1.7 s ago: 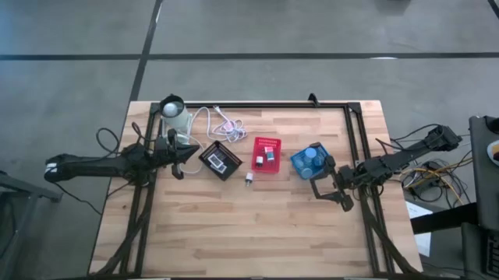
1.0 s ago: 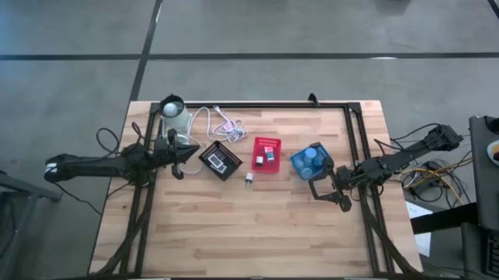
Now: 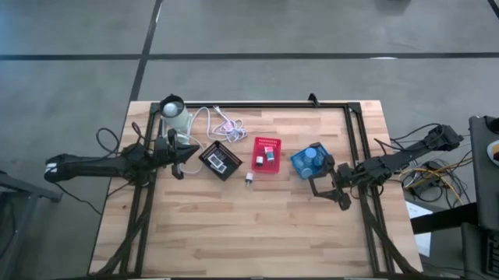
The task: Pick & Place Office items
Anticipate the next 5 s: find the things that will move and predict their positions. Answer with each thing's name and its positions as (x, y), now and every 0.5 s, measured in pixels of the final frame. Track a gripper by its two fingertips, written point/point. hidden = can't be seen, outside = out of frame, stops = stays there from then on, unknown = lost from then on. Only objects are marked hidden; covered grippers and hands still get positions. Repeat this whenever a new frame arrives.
small black stapler: (313, 186) (308, 185) (303, 185) (290, 181) (274, 175) (256, 170) (238, 165) (223, 161) stops
robot's right gripper: (313, 194)/(308, 179) (308, 192)/(305, 177) (303, 194)/(300, 178) (289, 191)/(288, 175) (272, 184)/(274, 168) (251, 176)/(249, 160) (232, 161)/(229, 147) (221, 166)/(216, 154) (222, 167)/(219, 155) stops

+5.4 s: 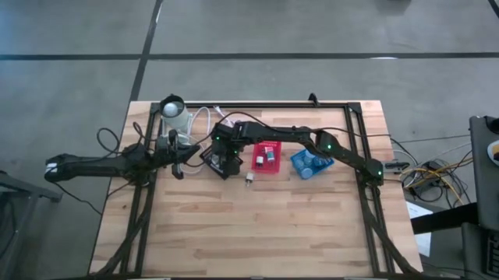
robot's right gripper: (222, 167)/(222, 155) (222, 168)/(221, 153) (226, 168)/(226, 152) (235, 158)/(233, 147) (286, 150)/(283, 141) (323, 152)/(322, 147) (318, 164)/(318, 161) (314, 168)/(314, 165) (328, 165)/(328, 162) (320, 170)/(319, 167) (318, 172)/(317, 169)

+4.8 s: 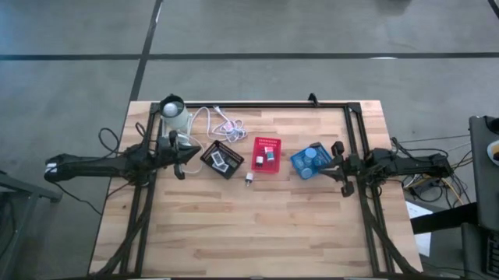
robot's left gripper: (200, 148)/(201, 148) (200, 148)/(200, 148) (200, 148)/(200, 149) (200, 148)/(200, 148) (210, 146)/(210, 146) (232, 154)/(234, 158) (246, 166)/(248, 180) (251, 170)/(252, 187) (251, 166)/(250, 183) stops

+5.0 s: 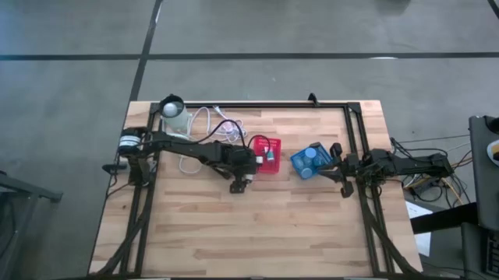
small white bottle with black cap: (249, 179) (249, 179) (249, 180) (249, 180) (248, 183) (247, 186) (235, 182) (219, 175) (210, 171) (202, 167) (196, 165)
robot's left gripper: (252, 166)/(250, 182) (254, 169)/(252, 185) (254, 171)/(252, 183) (254, 172)/(252, 184) (255, 174)/(252, 186) (252, 180)/(248, 192) (237, 173)/(231, 188) (212, 161)/(208, 176) (203, 159)/(200, 173) (198, 158)/(196, 172) (198, 158)/(196, 172)

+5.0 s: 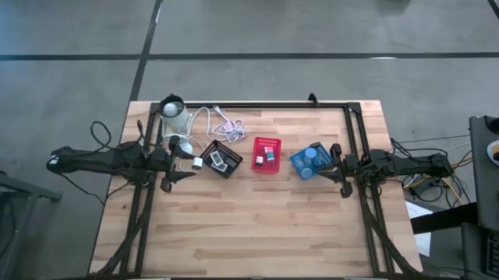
small white bottle with black cap: (196, 165) (196, 156) (230, 145) (245, 150) (260, 155) (264, 157) stops
robot's left gripper: (198, 158)/(196, 172) (197, 149)/(196, 163) (225, 135)/(227, 149) (261, 139)/(264, 152) (264, 145)/(266, 157) (266, 150)/(268, 161) (265, 152)/(267, 163) (264, 150)/(266, 164) (263, 145)/(265, 161) (229, 147)/(230, 158) (205, 159)/(205, 160)

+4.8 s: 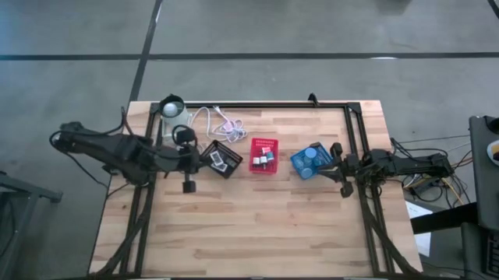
robot's left gripper: (209, 157)/(209, 157) (192, 160)/(192, 160) (183, 161)/(183, 161) (193, 170)/(193, 170) stops
robot's right gripper: (317, 172)/(316, 170) (322, 161)/(322, 159) (320, 158)/(320, 158) (316, 159)/(316, 159) stops

